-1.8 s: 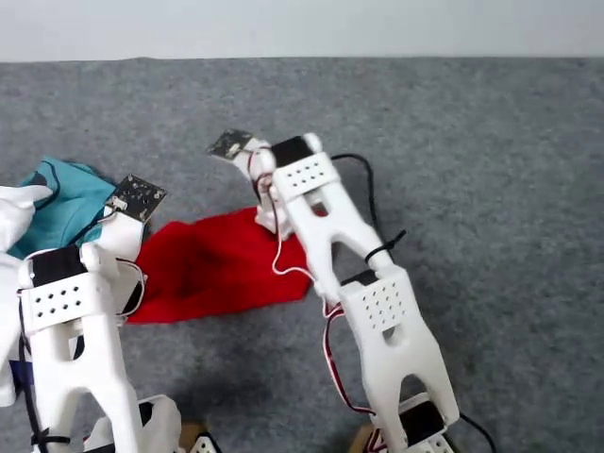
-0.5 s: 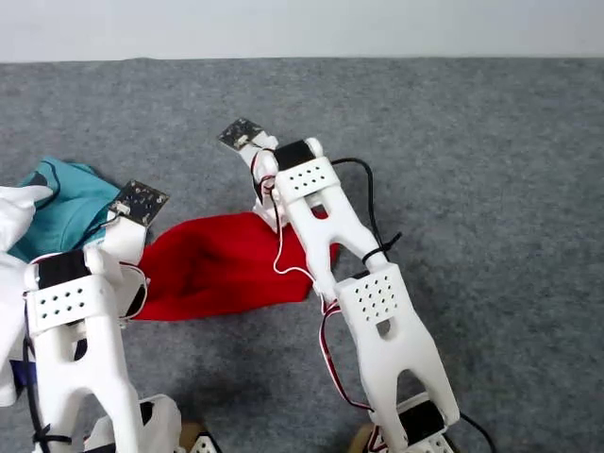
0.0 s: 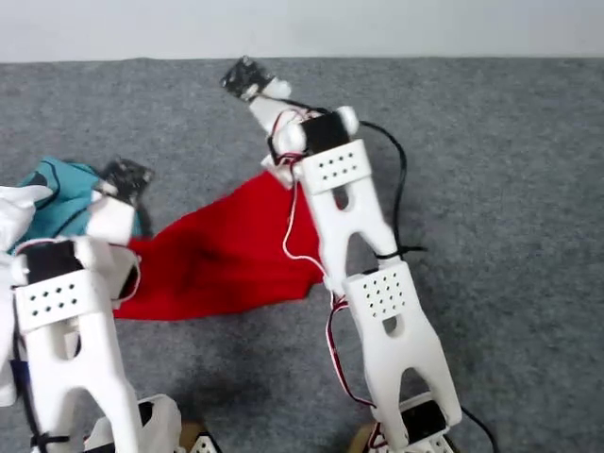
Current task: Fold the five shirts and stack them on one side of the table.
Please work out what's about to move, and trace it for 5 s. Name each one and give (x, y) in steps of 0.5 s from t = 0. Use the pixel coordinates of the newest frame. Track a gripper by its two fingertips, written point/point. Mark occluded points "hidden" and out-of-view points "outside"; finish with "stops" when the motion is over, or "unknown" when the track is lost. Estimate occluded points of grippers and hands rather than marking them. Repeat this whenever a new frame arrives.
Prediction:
red T-shirt: (230, 255) (221, 215) (264, 136) (294, 186) (295, 227) (290, 261) (290, 269) (294, 273) stops
left gripper: (120, 265)/(126, 268) (104, 183)/(111, 185) (101, 66)/(109, 68) (139, 160)/(147, 164) (158, 231)/(164, 236) (169, 288)/(174, 295) (172, 315)/(175, 323) (175, 334)/(177, 342) stops
right gripper: (280, 177)/(286, 173) (343, 102)/(349, 97) (427, 41)/(434, 36) (427, 82)/(435, 77) (425, 172)/(432, 166) (422, 257)/(427, 250) (416, 270)/(425, 260) (408, 280)/(425, 263) (392, 308)/(414, 286) (385, 318)/(411, 298) (384, 296)/(406, 278)

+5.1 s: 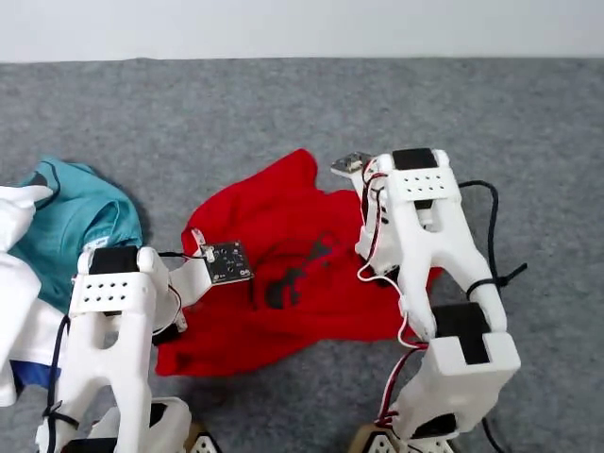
red T-shirt: (294, 273) (294, 271) (294, 270) (294, 270) (294, 270) (294, 270) (295, 270) (296, 269) (294, 264) (293, 234) (298, 171)
left gripper: (176, 332)/(178, 340) (176, 331)/(178, 338) (176, 330)/(178, 338) (176, 330)/(178, 338) (176, 330)/(178, 338) (176, 330)/(178, 338) (176, 330)/(178, 337) (176, 328)/(178, 336) (172, 311)/(175, 318) (159, 224)/(165, 229) (130, 80)/(140, 82)
right gripper: (383, 285)/(404, 267) (380, 251)/(400, 233) (386, 246)/(402, 223) (392, 256)/(402, 226) (387, 264)/(393, 231) (382, 281)/(386, 248) (384, 292)/(387, 267) (388, 287)/(388, 276) (399, 251)/(399, 242) (439, 190)/(442, 182) (495, 136)/(499, 128)

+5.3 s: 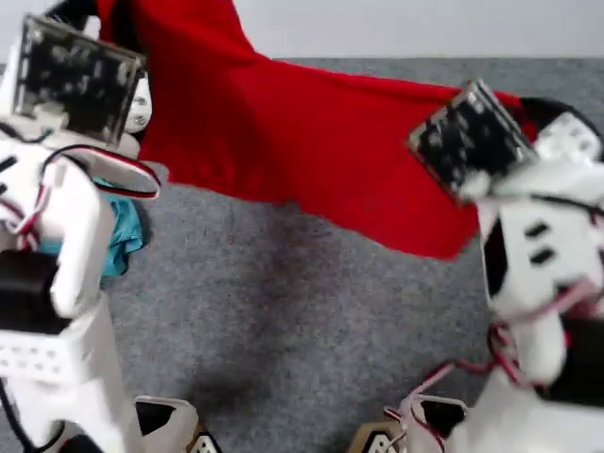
red T-shirt: (300, 130) (289, 180) (275, 234) (272, 243) (323, 233) (321, 225) (317, 204) (314, 221) (311, 245) (310, 260) (310, 264)
left gripper: (102, 0)/(116, 2) (48, 47)/(68, 44) (15, 119)/(28, 115) (30, 137)/(32, 137) (156, 45)/(167, 52) (192, 43)/(200, 50) (191, 36)/(199, 42) (198, 88)/(205, 95) (206, 156)/(211, 162) (207, 220)/(209, 227) (214, 276)/(214, 285)
right gripper: (522, 111)/(527, 101) (574, 143)/(581, 138) (602, 182)/(602, 180) (594, 192)/(595, 190) (545, 147)/(553, 142) (509, 119)/(516, 113) (466, 73)/(472, 66) (453, 105)/(459, 98) (450, 160)/(453, 153) (449, 219)/(452, 211) (455, 242)/(458, 234)

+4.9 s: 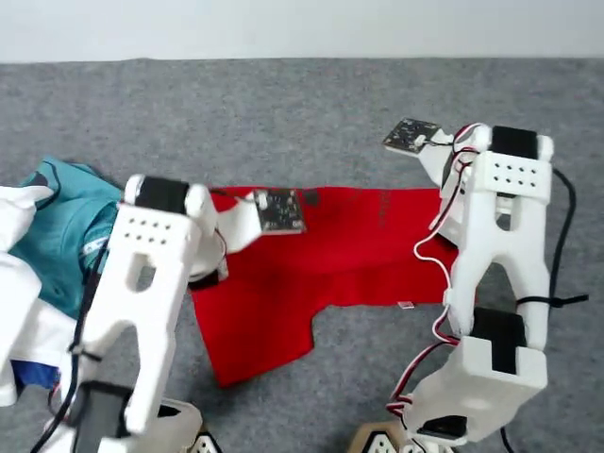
left gripper: (212, 267)/(212, 276) (222, 314)/(222, 323) (224, 323)/(227, 357) (176, 245)/(196, 260) (181, 225)/(204, 233) (174, 201)/(196, 210) (106, 201)/(131, 207) (87, 214)/(113, 219) (84, 223)/(109, 229) (87, 226)/(112, 233) (87, 228)/(112, 235)
right gripper: (455, 241)/(458, 233) (456, 247)/(460, 238) (462, 253)/(472, 225) (431, 217)/(447, 198) (423, 225)/(440, 208) (425, 203)/(443, 188) (406, 197)/(426, 183) (413, 203)/(435, 193) (427, 212)/(451, 209) (435, 226)/(459, 228) (441, 222)/(449, 224)

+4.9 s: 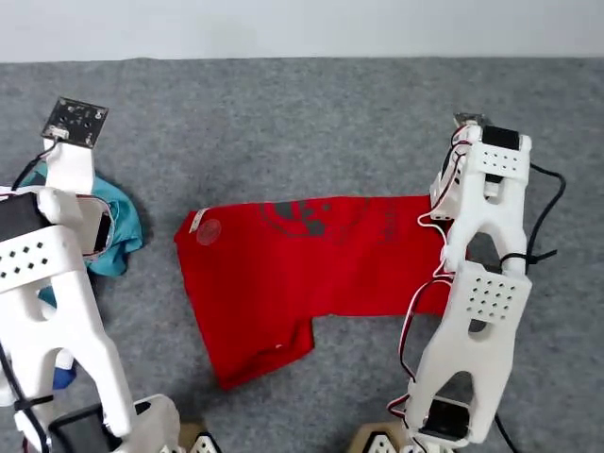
red T-shirt: (311, 271) (312, 268) (312, 268) (312, 268) (312, 268) (312, 268) (312, 268) (313, 268) (319, 263) (326, 256) (326, 255)
left gripper: (87, 228)/(112, 235) (87, 228)/(112, 235) (87, 228)/(112, 235) (47, 251)/(73, 254) outside outside outside outside outside outside outside
right gripper: (440, 226)/(448, 227) (444, 210)/(453, 210) (444, 198)/(462, 198) (396, 219)/(411, 209) (319, 296)/(327, 277) (266, 369)/(263, 345) (252, 383)/(246, 361) (239, 363)/(236, 353) (232, 312)/(232, 305) (244, 258)/(244, 251) (262, 244)/(265, 235)

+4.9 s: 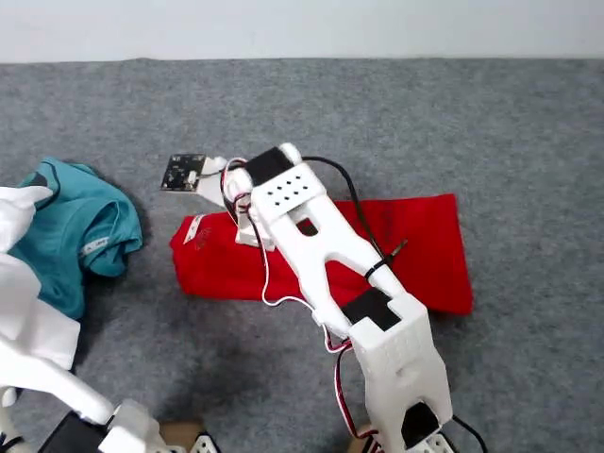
red T-shirt: (326, 255) (326, 255) (326, 255) (326, 255) (326, 255) (326, 257) (346, 258) (372, 260) (330, 256) (316, 255) (302, 253)
left gripper: outside outside outside (3, 291)/(27, 293) (23, 282)/(49, 284) (31, 280)/(57, 283) (33, 281)/(59, 284) (33, 281)/(59, 284) (33, 281)/(59, 284) (35, 284)/(61, 287) (38, 288)/(63, 290)
right gripper: (260, 239)/(261, 231) (274, 266)/(279, 251) (299, 237)/(310, 220) (385, 231)/(403, 220) (422, 247)/(444, 244) (428, 260)/(442, 260) (454, 263)/(462, 265) (467, 256)/(475, 258) (357, 221)/(363, 217) (302, 229)/(309, 224) (247, 237)/(254, 231)

